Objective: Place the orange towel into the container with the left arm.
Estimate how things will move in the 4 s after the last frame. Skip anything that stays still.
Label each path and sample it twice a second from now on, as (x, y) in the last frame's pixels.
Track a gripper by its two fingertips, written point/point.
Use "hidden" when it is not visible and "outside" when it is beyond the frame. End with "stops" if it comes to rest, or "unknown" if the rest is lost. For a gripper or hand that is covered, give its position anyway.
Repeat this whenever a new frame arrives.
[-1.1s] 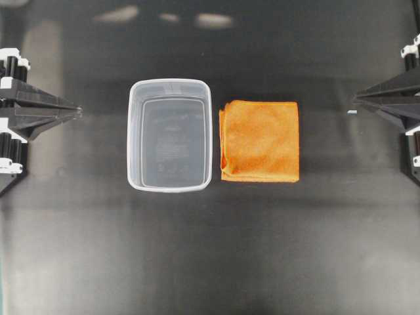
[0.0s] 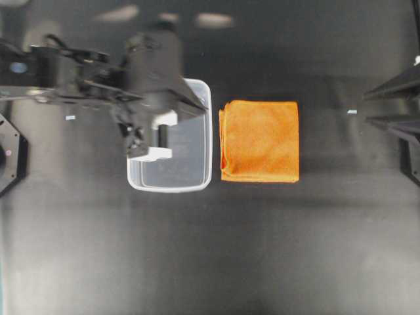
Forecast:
orange towel: (259, 141) (259, 141) (259, 141) (261, 136) (263, 130) (249, 125) (175, 121) (171, 127) (173, 144)
left gripper: (207, 108)/(205, 112) (267, 99)/(263, 123) (264, 97)/(261, 127) (264, 100)/(262, 122) (263, 103)/(262, 117) (247, 105)/(247, 111) (172, 102)/(172, 107) (169, 106)/(168, 115) (169, 104)/(167, 127)
right gripper: (362, 96)/(365, 120) (366, 87)/(370, 129) (367, 87)/(373, 129) (370, 86)/(375, 127) (372, 84)/(377, 126) (374, 83)/(378, 124) (371, 86)/(376, 126) (370, 87)/(376, 126) (374, 83)/(379, 124)

